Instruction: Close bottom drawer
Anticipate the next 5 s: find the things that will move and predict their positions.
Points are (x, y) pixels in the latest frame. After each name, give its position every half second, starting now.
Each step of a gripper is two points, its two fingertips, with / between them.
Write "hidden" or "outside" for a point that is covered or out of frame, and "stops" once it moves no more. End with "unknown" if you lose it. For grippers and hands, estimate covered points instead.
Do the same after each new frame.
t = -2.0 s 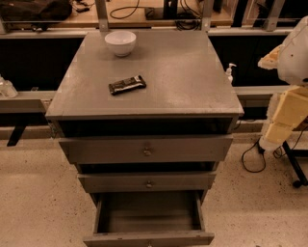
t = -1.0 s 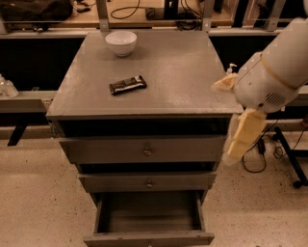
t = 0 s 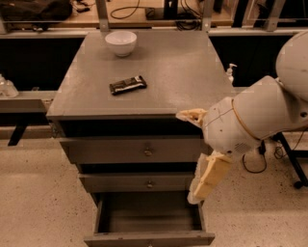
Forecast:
robot gripper with yellow fingers: (177, 115)/(192, 201) (191, 144)/(200, 225) (204, 164)/(206, 238) (212, 174)/(210, 242) (205, 180)/(202, 244) (195, 191)/(191, 245) (185, 207)/(182, 245) (186, 209)/(182, 245) (187, 216)/(181, 245) (186, 231)/(182, 245) (184, 240)/(184, 243)

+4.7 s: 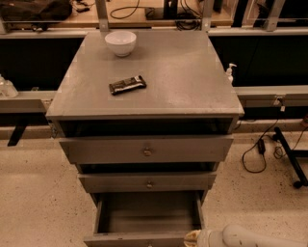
gray bottom drawer with knob: (149, 220) (149, 220) (149, 220) (149, 220) (149, 220) (149, 219) (149, 216) (149, 215) stops
robot gripper with yellow fingers: (184, 238)/(184, 242) (184, 240)/(184, 244) (179, 243)/(179, 245) (173, 245)/(173, 245) (169, 245)/(169, 245) (168, 243)/(168, 245) (167, 240)/(167, 242) (167, 237)/(167, 239) (167, 237)/(167, 240) (163, 236)/(163, 239) (162, 235)/(162, 237)

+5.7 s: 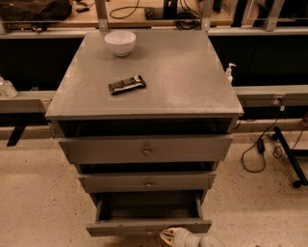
robot gripper with yellow fingers: (160, 233)/(160, 235) (160, 233)/(160, 235) (160, 232)/(160, 234) (161, 229)/(161, 232) (162, 227)/(162, 230) stops

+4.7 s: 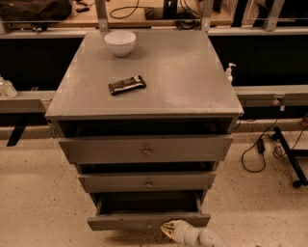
robot gripper with yellow fingers: (162, 226)/(161, 229) (162, 226)/(161, 228) (162, 229)/(161, 232) (162, 235)/(162, 238) (162, 240)/(162, 243) (159, 240)/(159, 243) (155, 239)/(155, 242) (153, 234)/(153, 237) (153, 231)/(153, 234) (154, 229)/(154, 232) (153, 227)/(153, 230)

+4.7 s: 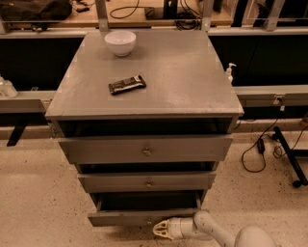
gray bottom drawer with knob: (149, 207) (149, 205) (149, 205) (149, 205) (149, 203) stops
robot gripper with yellow fingers: (154, 229)/(154, 232) (153, 226)/(153, 229) (152, 230)/(152, 233) (151, 226)/(151, 229) (151, 219)/(151, 222) (151, 218)/(151, 221) (151, 223)/(151, 226) (150, 228)/(150, 231) (149, 224)/(149, 227) (151, 218)/(151, 221) (153, 225)/(153, 228)

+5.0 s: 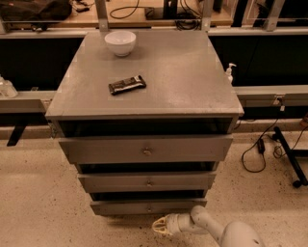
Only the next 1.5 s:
robot gripper with yellow fingers: (153, 225)/(153, 228) (151, 224)/(151, 227) (151, 220)/(151, 223) (152, 216)/(152, 219)

